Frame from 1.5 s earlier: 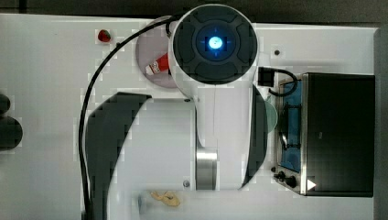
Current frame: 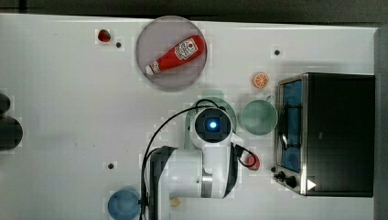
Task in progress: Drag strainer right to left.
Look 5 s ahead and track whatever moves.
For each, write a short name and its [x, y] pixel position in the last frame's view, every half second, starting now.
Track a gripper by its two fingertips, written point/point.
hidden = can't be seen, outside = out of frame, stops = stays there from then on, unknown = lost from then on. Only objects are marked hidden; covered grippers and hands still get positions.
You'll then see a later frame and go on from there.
green oval strainer: [210, 134] [210, 134] [201, 131] [196, 133] [173, 137] [151, 135] [129, 133] [110, 132] [92, 131] [82, 132] [78, 132]
gripper: [209, 159]/[199, 133] [198, 145]/[195, 120] [184, 146]/[181, 122] [181, 144]/[179, 120] [154, 148]/[153, 124] [127, 146]/[126, 121] [109, 143]/[110, 118] [96, 142]/[98, 117] [80, 140]/[82, 116] [65, 146]/[65, 121] [75, 150]/[68, 125]

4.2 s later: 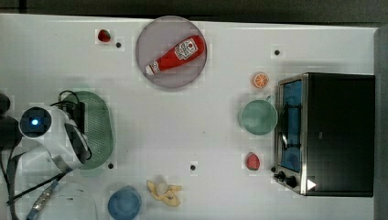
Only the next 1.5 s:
green oval strainer: [86, 131] [79, 132] stops
gripper: [72, 139]/[73, 114] [68, 149]/[66, 124] [83, 144]/[73, 117] [192, 99]/[172, 60]

